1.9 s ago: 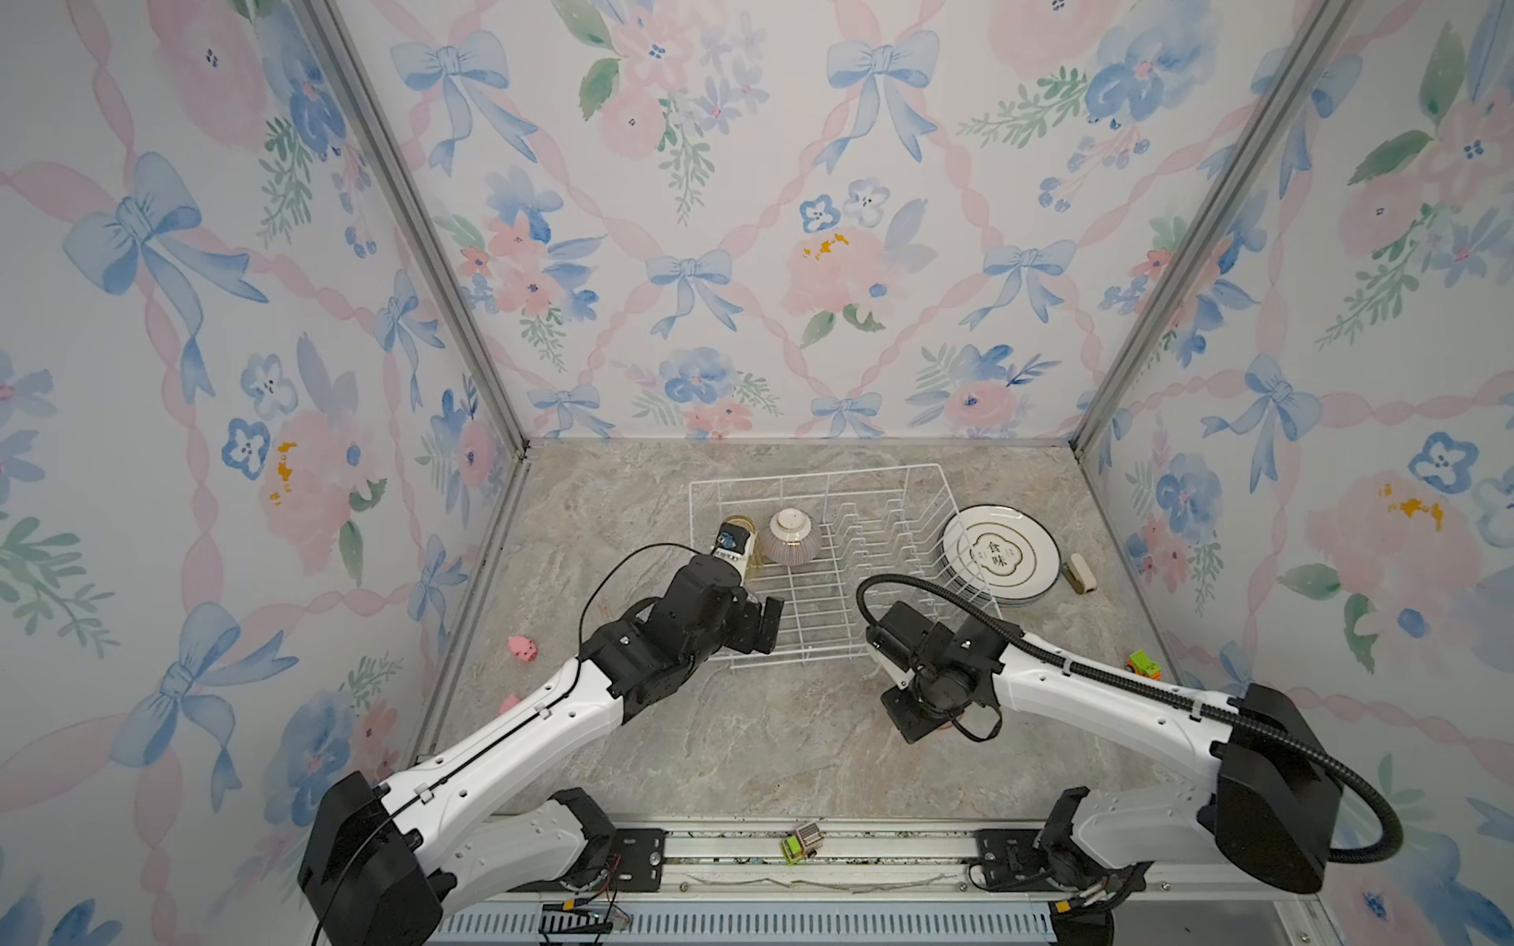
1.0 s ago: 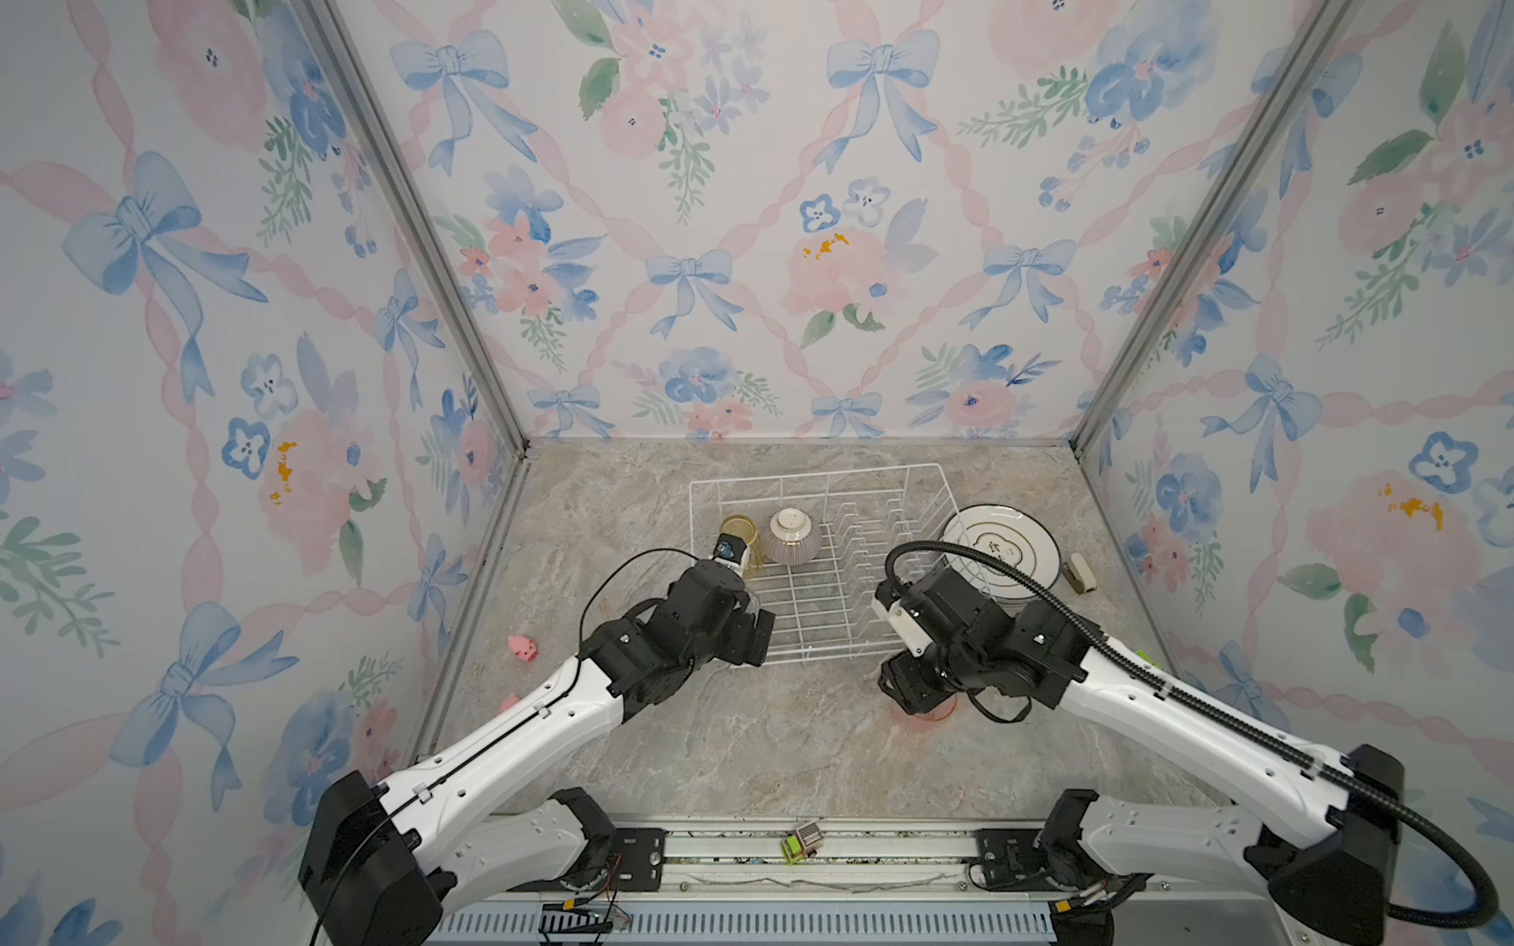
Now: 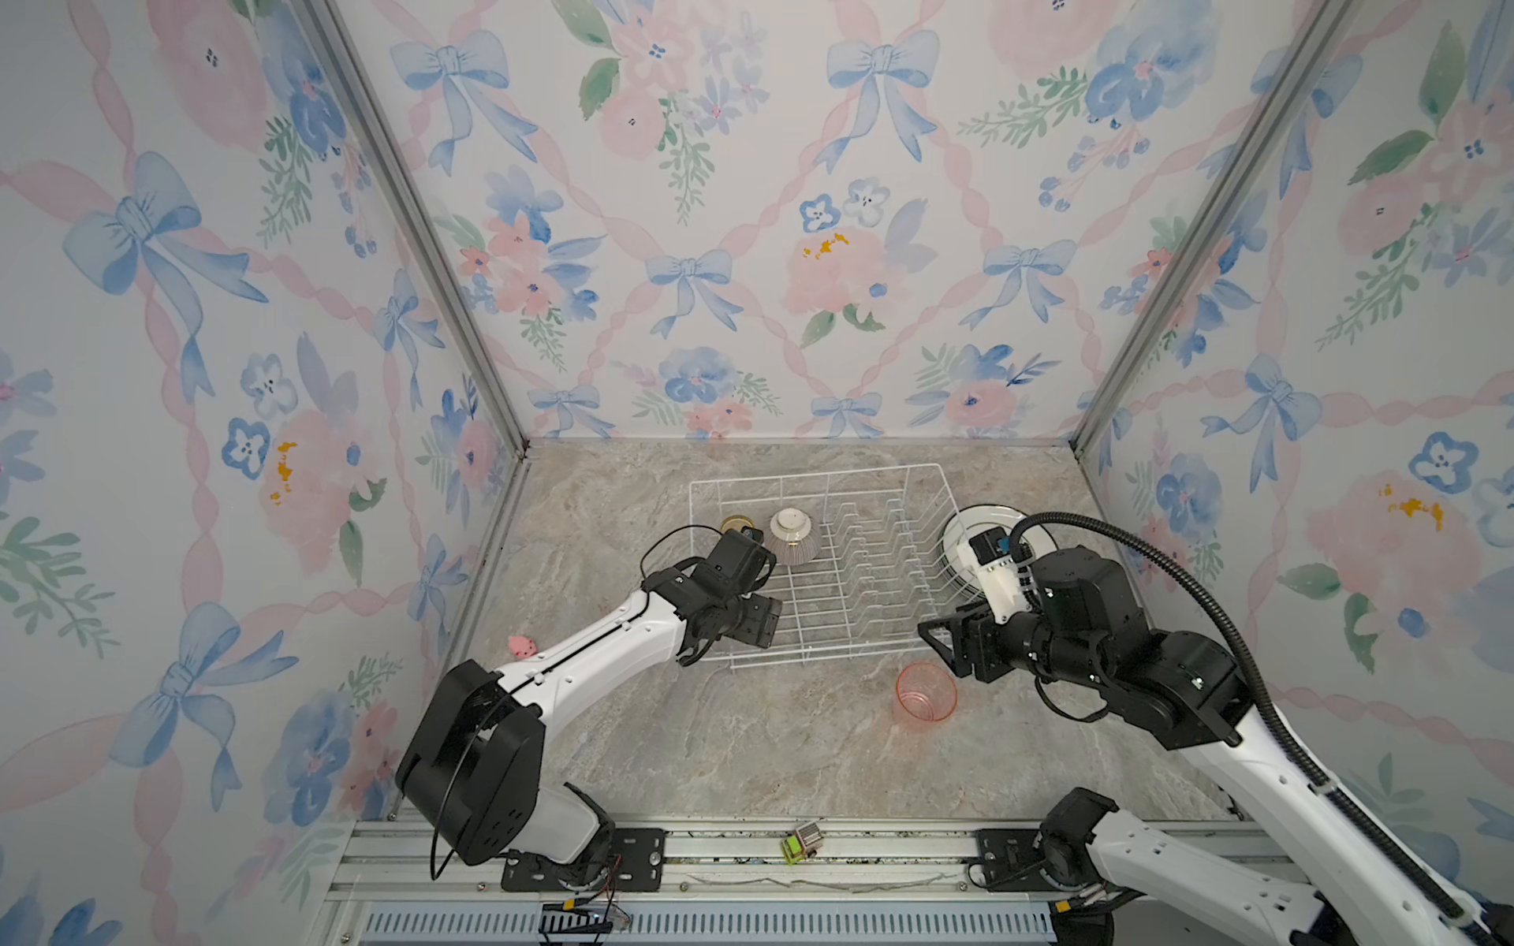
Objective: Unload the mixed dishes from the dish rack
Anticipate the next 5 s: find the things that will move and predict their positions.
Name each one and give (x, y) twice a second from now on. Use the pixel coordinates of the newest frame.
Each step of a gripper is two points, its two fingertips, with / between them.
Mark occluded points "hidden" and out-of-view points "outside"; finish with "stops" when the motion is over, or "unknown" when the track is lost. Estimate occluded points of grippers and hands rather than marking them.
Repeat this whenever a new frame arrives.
clear plastic cup: hidden hidden hidden hidden (793, 564) (815, 543) (828, 541) (845, 543) (873, 557) hidden hidden
robot's left gripper: (717, 603)/(769, 620) (725, 606)/(766, 619) (729, 605)/(762, 616) (738, 578)/(771, 588) (766, 542)/(790, 550) (791, 527)/(808, 536) (810, 532)/(825, 541) (819, 523)/(831, 533) (808, 520)/(836, 538) (695, 526)/(757, 532) (679, 544)/(743, 548)
robot's right gripper: (921, 627)/(957, 612) (920, 624)/(955, 610) (902, 628)/(936, 614) (863, 627)/(886, 617) (857, 614)/(866, 610) (860, 579)/(865, 576) (852, 557)/(855, 555) (850, 545)/(850, 544) (864, 547)/(865, 546) (872, 688)/(874, 686) (854, 737)/(855, 734)

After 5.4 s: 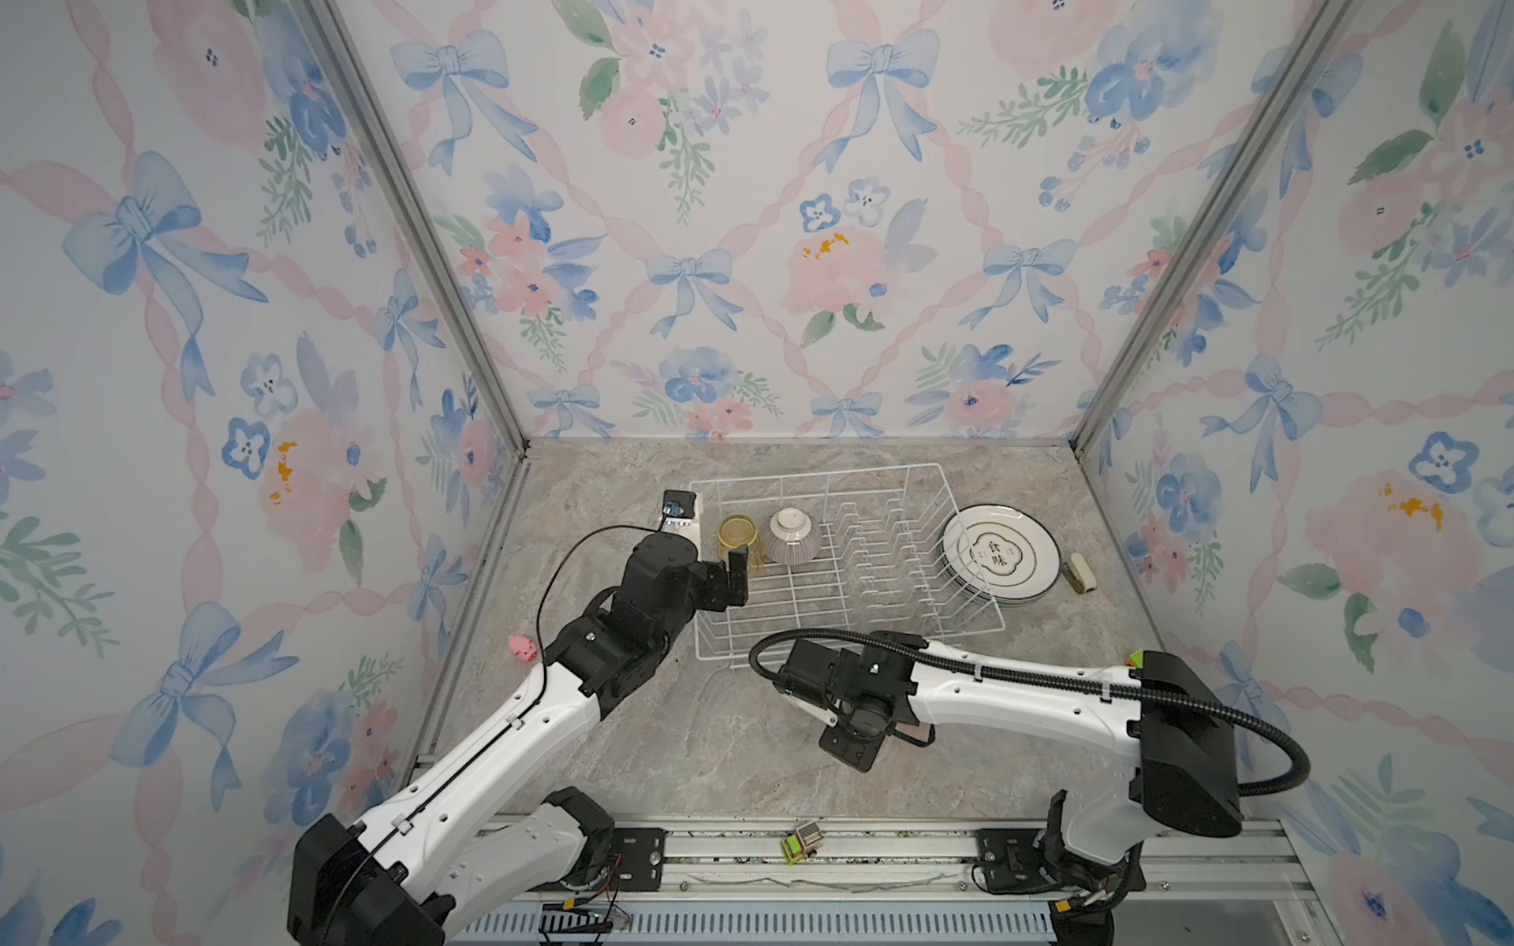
yellow translucent cup: (740, 542) (740, 542) (740, 542) (740, 542) (740, 545) (740, 546) (740, 546) (752, 536) (770, 518) (798, 504) (862, 504)
robot's left gripper: (681, 544)/(744, 550) (683, 550)/(745, 557) (683, 551)/(746, 557) (698, 540)/(754, 549) (710, 530)/(764, 542) (716, 539)/(766, 551) (721, 542)/(755, 551) (722, 542)/(754, 551) (731, 525)/(764, 534) (765, 497)/(794, 504) (787, 500)/(809, 507)
robot's right gripper: (850, 738)/(852, 735) (847, 734)/(849, 729) (839, 733)/(853, 706) (878, 637)/(906, 605) (889, 618)/(918, 594) (888, 612)/(917, 590) (882, 610)/(910, 590) (875, 613)/(902, 595) (845, 607)/(864, 597) (846, 586)/(856, 582) (855, 556)/(859, 554)

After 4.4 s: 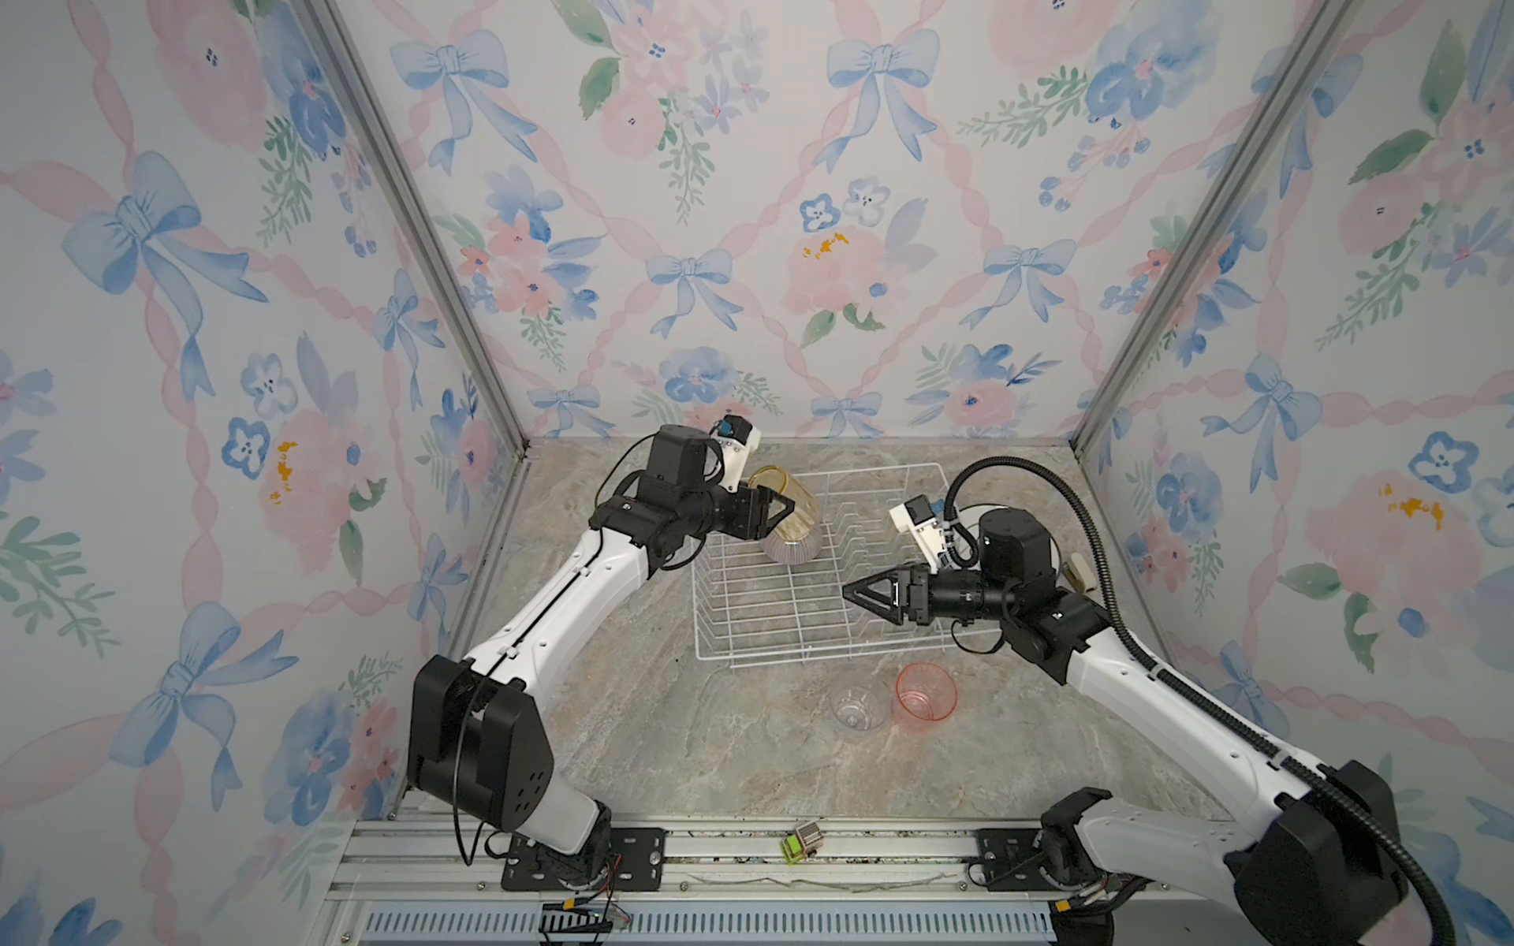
yellow translucent cup: (785, 504) (849, 504) (912, 504) stops
robot's left gripper: (758, 499)/(788, 506) (784, 504)/(807, 511) (796, 502)/(806, 505) (804, 523)/(818, 527) stops
robot's right gripper: (845, 590)/(857, 586) (852, 562)/(858, 559) (878, 534)/(885, 537) (927, 501)/(950, 504) (940, 486)/(967, 496) (950, 474)/(969, 487) (951, 460)/(963, 474) (950, 457)/(962, 471) (948, 466)/(961, 479) (939, 470)/(949, 483) (933, 480)/(939, 488)

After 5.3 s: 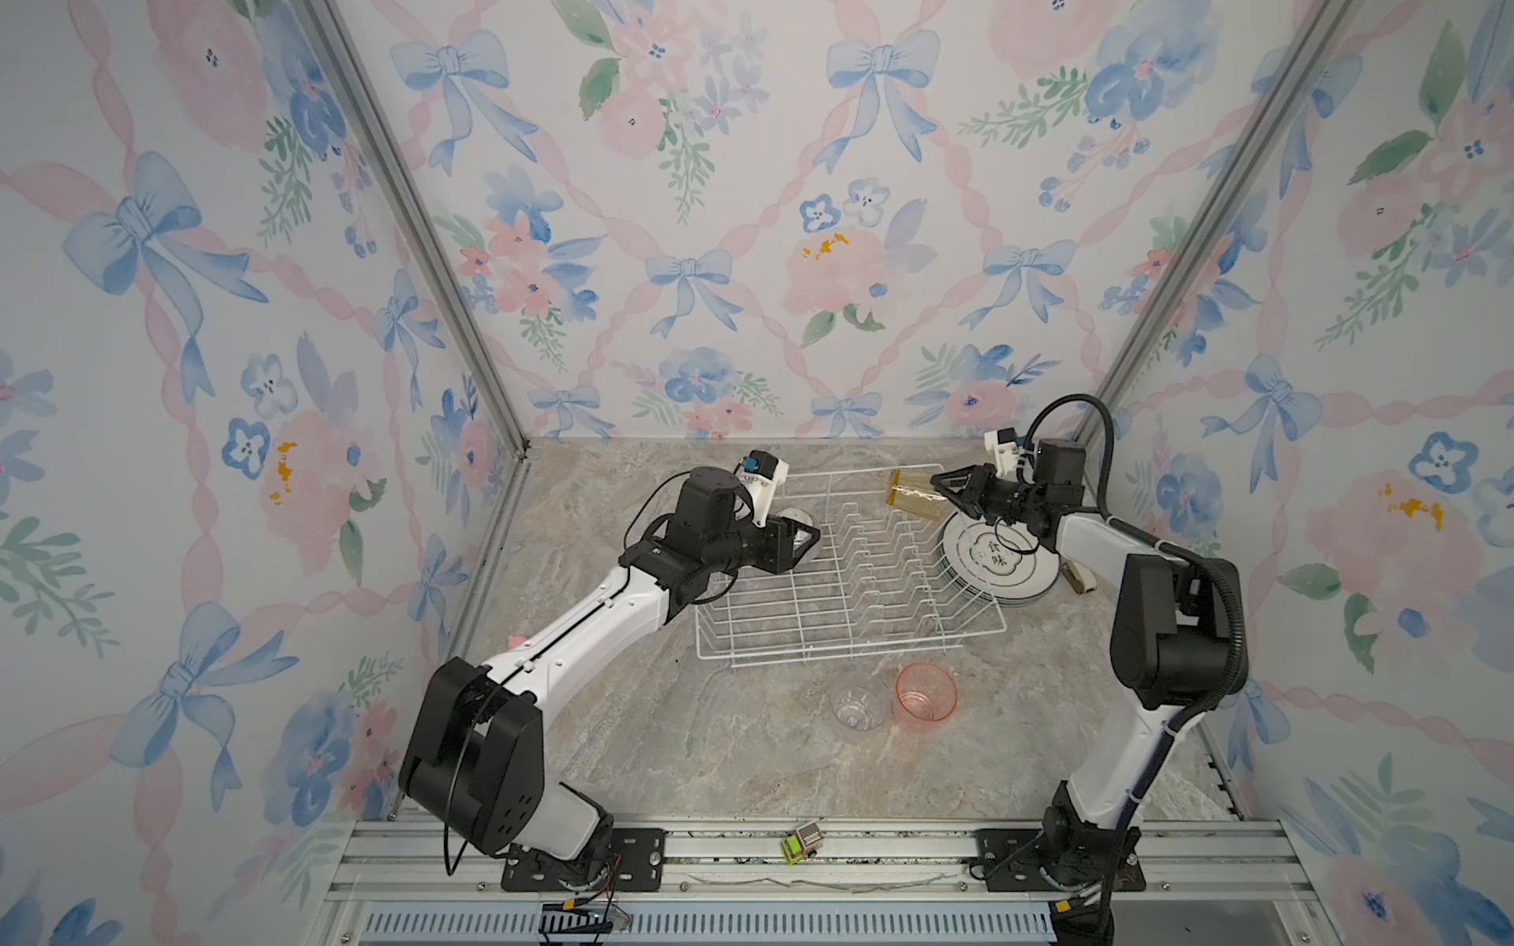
yellow translucent cup: (918, 494) (915, 493) (898, 492) (853, 580) hidden hidden hidden hidden hidden (785, 702) (785, 702)
robot's left gripper: (797, 530)/(817, 535) (795, 530)/(815, 535) (779, 530)/(803, 535) (718, 529)/(747, 530) (684, 519)/(714, 517) (685, 520)/(714, 519) (691, 527)/(720, 526) (693, 531)/(722, 531) (694, 532)/(723, 531) (702, 537)/(739, 539) (772, 511)/(808, 522)
robot's right gripper: (931, 479)/(935, 485) (925, 476)/(926, 477) (917, 477)/(918, 478) (847, 575)/(849, 573) (804, 749)/(805, 746) (792, 757)/(792, 754) (783, 743)/(784, 740) (779, 739)/(779, 736) (775, 740)/(777, 719) (779, 671)/(795, 625) (878, 550)/(914, 532)

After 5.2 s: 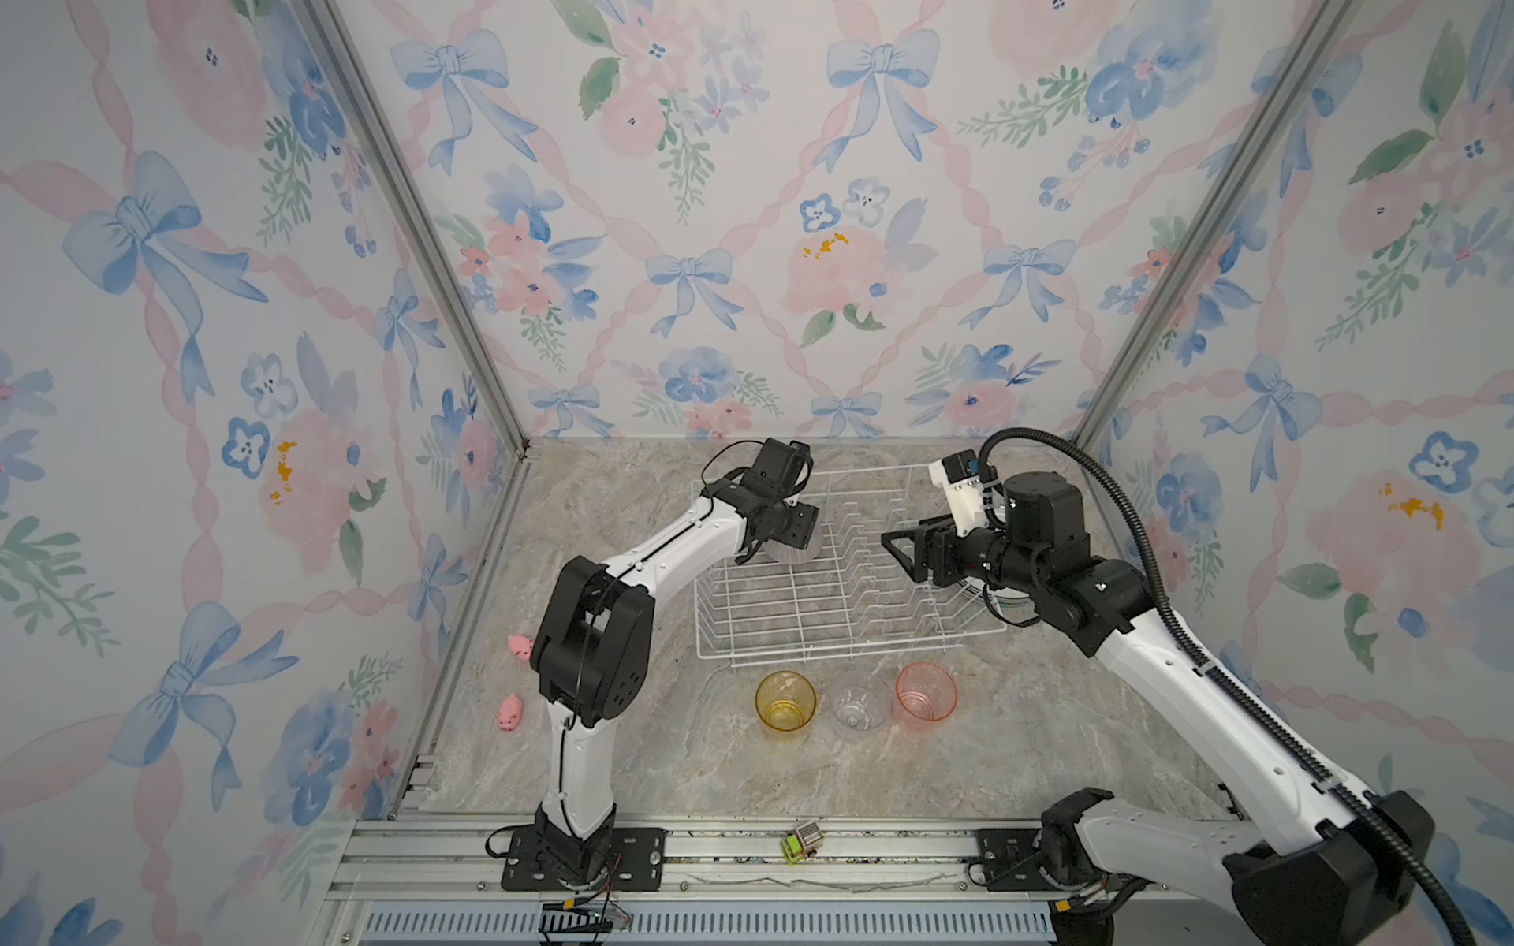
robot's right gripper: (885, 538)/(920, 525) (898, 530)/(931, 521) (895, 529)/(927, 522) (889, 531)/(919, 526) (887, 530)/(915, 526) (882, 528)/(910, 525) (859, 532)/(882, 534) (819, 553)/(838, 561) (817, 553)/(834, 562) (830, 543)/(849, 551) (838, 536)/(856, 544)

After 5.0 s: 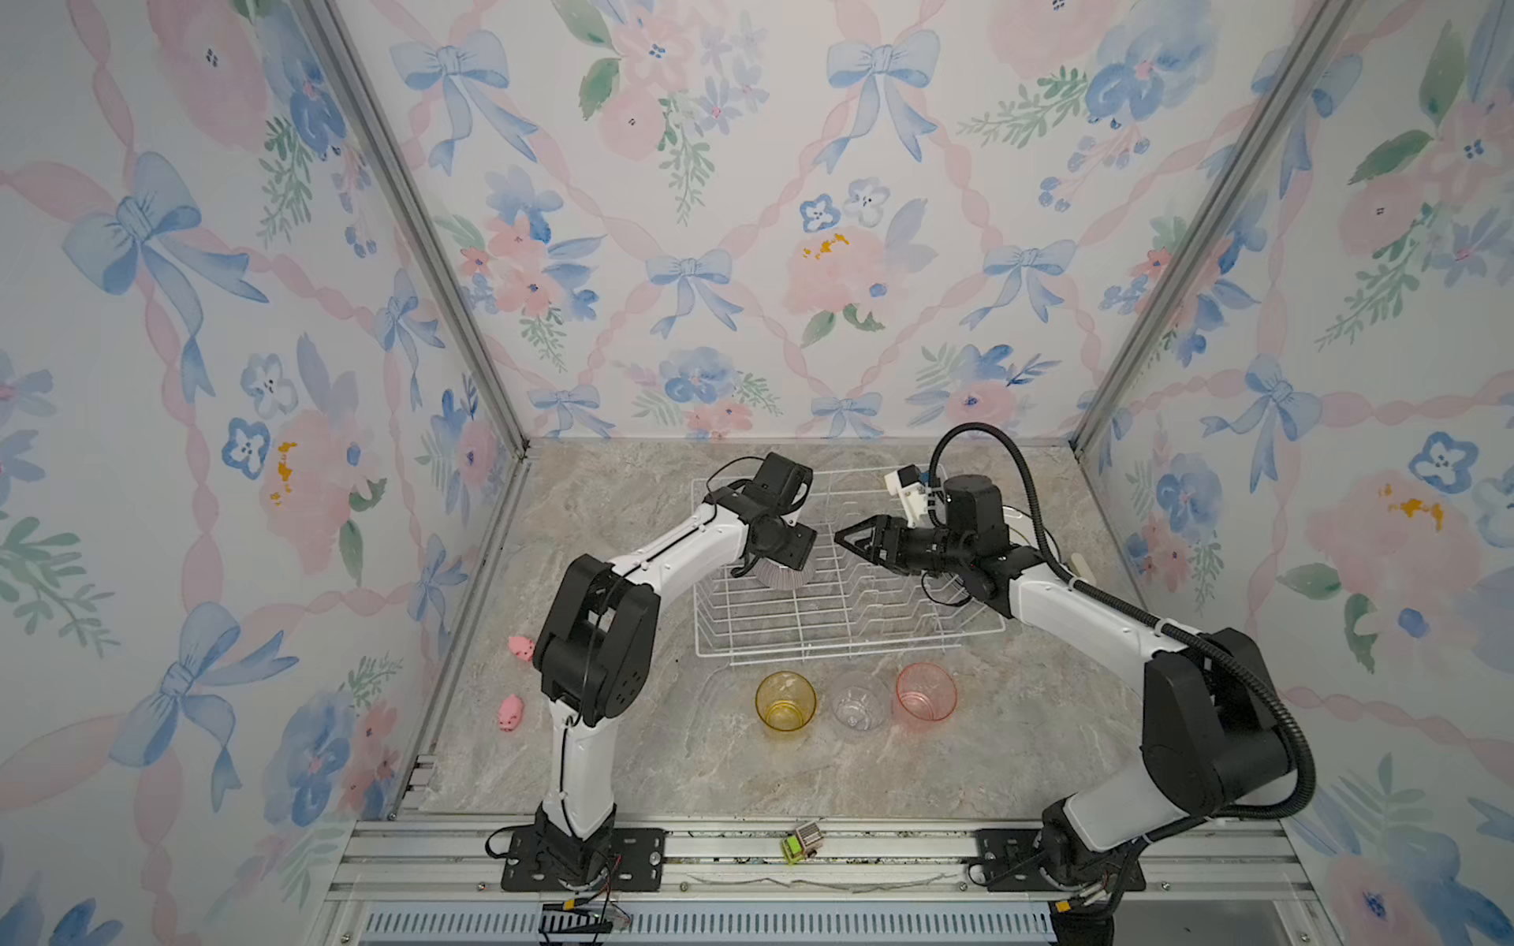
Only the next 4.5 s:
small pale ribbed bowl: (783, 561) (783, 561) (783, 561) (783, 561) (787, 546) (793, 528) (802, 517) stops
robot's left gripper: (773, 538)/(806, 552) (770, 539)/(801, 553) (775, 539)/(797, 548) (774, 540)/(795, 550) (775, 526)/(798, 536) (778, 505)/(801, 513) (791, 499)/(813, 507) stops
robot's right gripper: (838, 536)/(856, 544) (843, 535)/(861, 544) (843, 537)/(861, 545) (842, 542)/(859, 551) (835, 551)/(849, 561) (829, 564)/(837, 572) (824, 550)/(829, 559) (822, 542)/(821, 550) stops

